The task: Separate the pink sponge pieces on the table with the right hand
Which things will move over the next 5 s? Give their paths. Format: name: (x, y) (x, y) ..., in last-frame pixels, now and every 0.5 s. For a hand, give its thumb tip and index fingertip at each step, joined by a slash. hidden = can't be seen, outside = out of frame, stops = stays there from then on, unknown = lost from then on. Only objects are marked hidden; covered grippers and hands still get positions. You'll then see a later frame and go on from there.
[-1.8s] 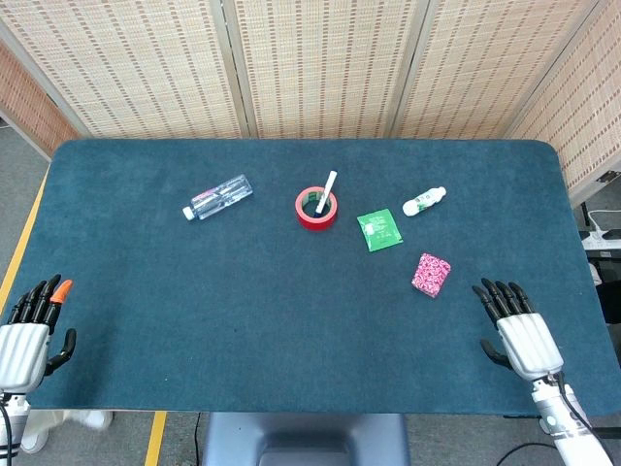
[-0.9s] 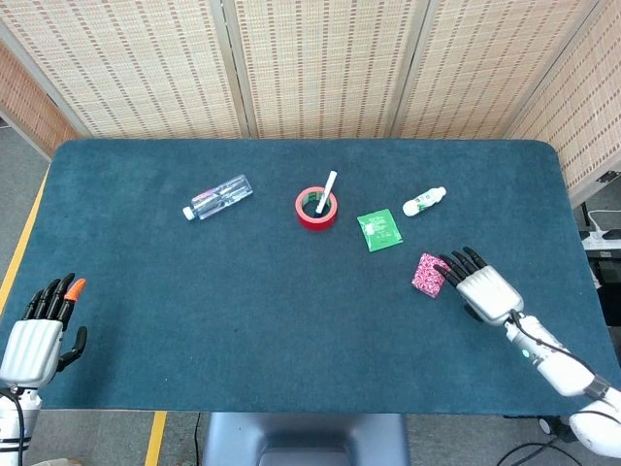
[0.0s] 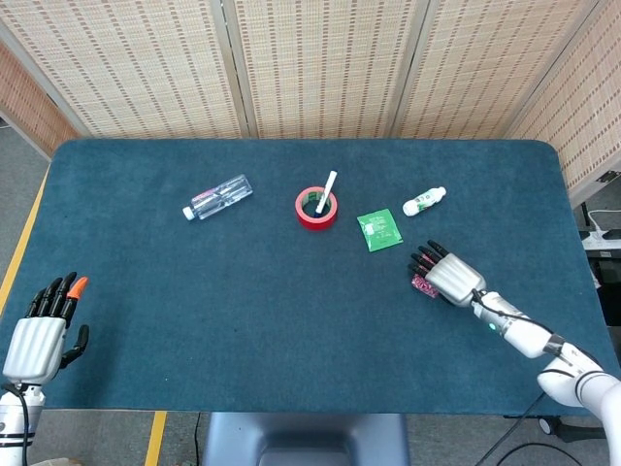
pink patterned sponge piece: (431, 275) (431, 275) (432, 275) (432, 275) (432, 275) (432, 275) (432, 275) (432, 275) (428, 273) (409, 276) (383, 292)
right robot hand: (436, 290)/(408, 266) (437, 288)/(413, 269) (438, 287)/(416, 267) (439, 286)/(418, 265) (440, 285)/(419, 264) (440, 285)/(420, 264) (439, 285)/(418, 264) (438, 285)/(417, 264) (435, 284)/(413, 262) (417, 287)/(393, 266) (390, 303)/(364, 284)

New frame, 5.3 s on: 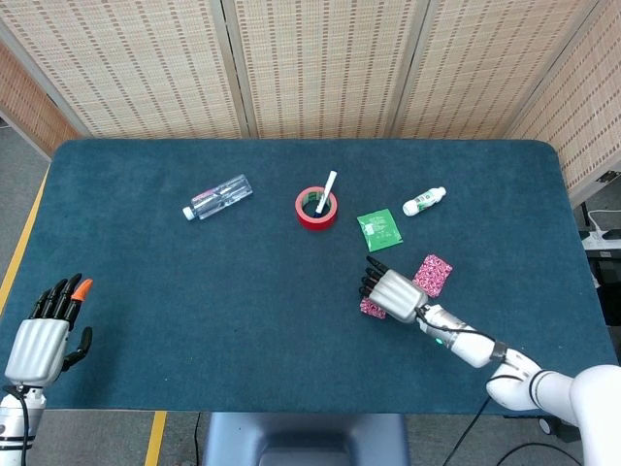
pink patterned sponge piece: (432, 276) (432, 276) (432, 276) (432, 276) (432, 276) (433, 277) (433, 278) (431, 278) (427, 282) (413, 312) (412, 329)
right robot hand: (386, 308)/(360, 290) (395, 295)/(370, 270) (437, 290)/(411, 262) (437, 288)/(413, 266) (437, 288)/(414, 269) (437, 289)/(415, 270) (437, 289)/(414, 270) (435, 290)/(412, 269) (432, 293)/(408, 271) (420, 322)/(394, 303) (419, 339)/(391, 325)

